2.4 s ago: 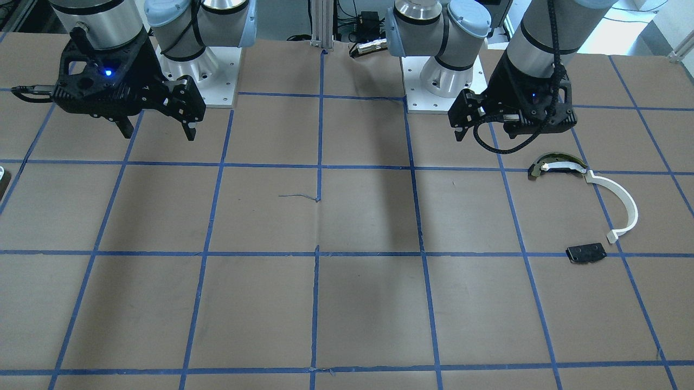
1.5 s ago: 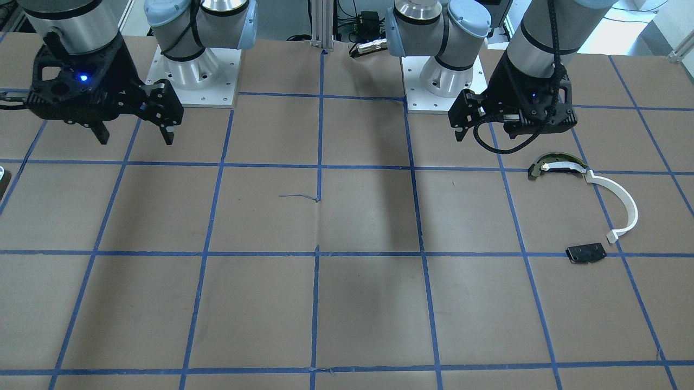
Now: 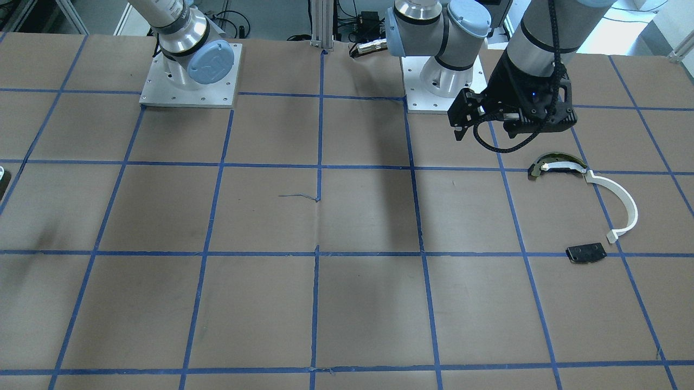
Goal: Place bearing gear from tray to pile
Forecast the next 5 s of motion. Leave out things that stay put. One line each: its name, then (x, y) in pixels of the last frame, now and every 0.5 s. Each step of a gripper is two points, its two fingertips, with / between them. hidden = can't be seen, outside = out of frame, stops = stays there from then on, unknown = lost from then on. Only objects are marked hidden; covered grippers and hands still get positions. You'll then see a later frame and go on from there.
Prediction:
robot's right gripper: outside outside outside outside outside outside outside outside outside (77, 157)/(66, 164) (170, 171)/(159, 177)

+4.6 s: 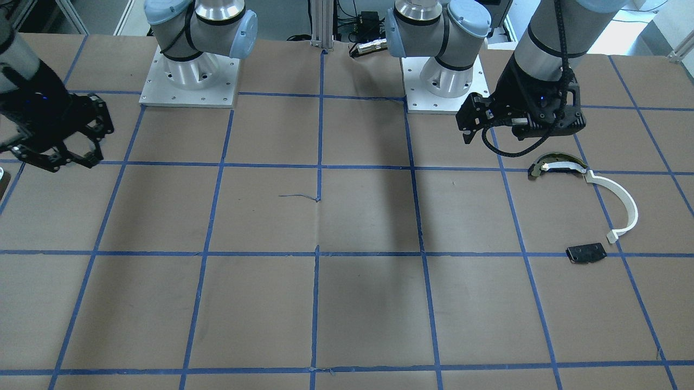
small black bearing gear: hidden hidden (298, 232) (303, 253) (309, 284) (309, 284) (309, 284) (309, 284) hidden hidden hidden
robot's left gripper: (515, 138)/(467, 141) (516, 139)/(468, 143) (516, 146)/(468, 150) (514, 163)/(467, 167) (508, 176)/(463, 180) (489, 217)/(441, 220) (434, 263)/(387, 263) (368, 273)/(325, 274) (345, 283)/(303, 284) (338, 288)/(297, 289) (331, 286)/(295, 287)
robot's right gripper: (101, 159)/(90, 166) (189, 178)/(178, 184) (275, 208)/(265, 212) (314, 230)/(300, 235) (312, 229)/(298, 234) (225, 198)/(204, 209) (79, 166)/(49, 182) outside outside outside outside

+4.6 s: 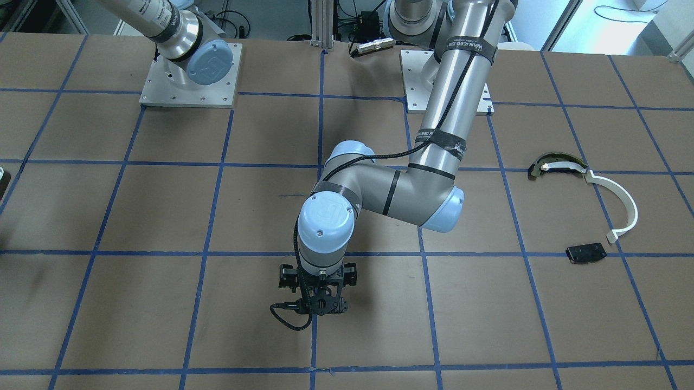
robot's left gripper: (337, 288)/(296, 289) (330, 286)/(296, 286) (319, 285)/(307, 285) (316, 286)/(310, 286) (383, 291)/(376, 291) (493, 272)/(486, 271) (579, 232)/(572, 231) (609, 207)/(603, 207) (604, 201)/(599, 201) (608, 201)/(590, 200) (616, 202)/(581, 199)
robot's right gripper: outside outside outside outside outside outside outside outside (64, 148)/(51, 157) (196, 177)/(183, 183) (304, 220)/(292, 223)

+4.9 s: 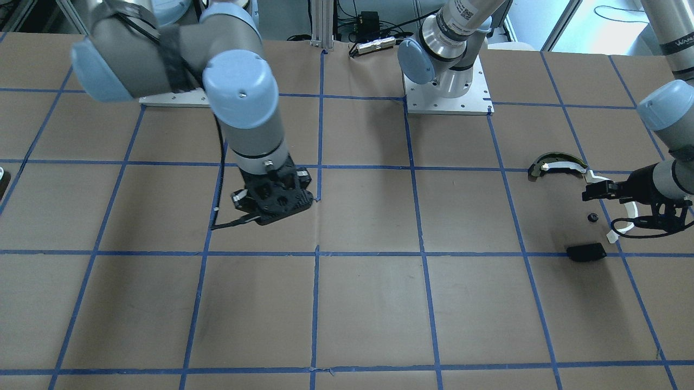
robot's left gripper: (617, 200)/(583, 198) (601, 223)/(561, 217) (553, 241)/(509, 236) (483, 255)/(439, 247) (398, 256)/(359, 238) (358, 255)/(325, 234) (349, 263)/(318, 241) (346, 262)/(321, 243) (337, 257)/(330, 252) (353, 258)/(352, 258) (370, 248)/(366, 245)
robot's right gripper: (283, 211)/(272, 215) (338, 236)/(328, 239) (323, 218)/(284, 226) (210, 150)/(156, 148) (181, 130)/(126, 125) (181, 132)/(125, 127) (158, 124)/(100, 115) (147, 122)/(88, 108) (116, 84)/(49, 66) (121, 78)/(52, 62) (136, 93)/(69, 80)

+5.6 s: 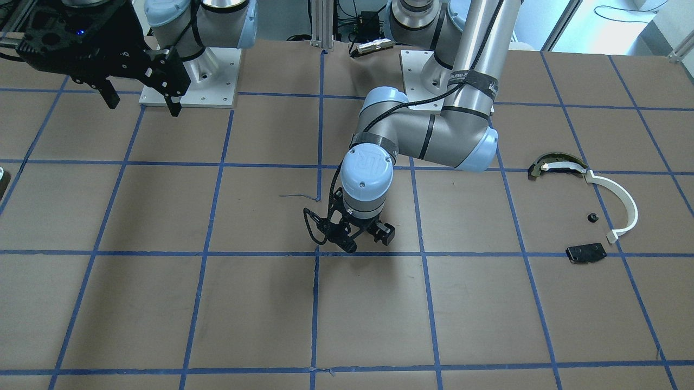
robot's left gripper: (376, 237)/(348, 216) (379, 236)/(350, 214) (381, 233)/(353, 211) (375, 229)/(357, 216) (367, 224)/(362, 221) (397, 233)/(391, 230) (519, 237)/(512, 235) (608, 215)/(601, 214) (602, 217)/(596, 216) (598, 217)/(590, 216) (609, 210)/(583, 205)
robot's right gripper: (174, 113)/(117, 106) (177, 114)/(122, 106) (170, 108)/(114, 99) (169, 101)/(112, 92) (167, 105)/(109, 95) (188, 91)/(135, 83) (200, 103)/(148, 97) (203, 75)/(152, 69) (203, 71)/(152, 65) (201, 67)/(150, 61) (202, 73)/(152, 67)

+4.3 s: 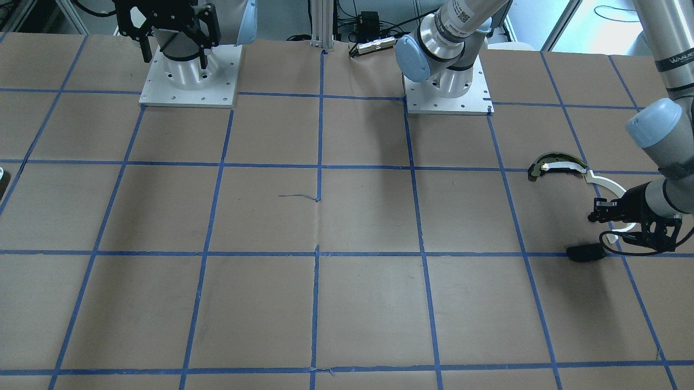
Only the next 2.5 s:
robot's left gripper: (598, 219)/(592, 217) (605, 212)/(587, 208) (616, 210)/(580, 203) (600, 210)/(557, 208) (541, 194)/(492, 191) (503, 166)/(453, 161)
robot's right gripper: (202, 68)/(151, 62) (202, 72)/(151, 65) (205, 79)/(155, 73) (207, 89)/(158, 83) (210, 94)/(163, 88) (212, 99)/(165, 93)

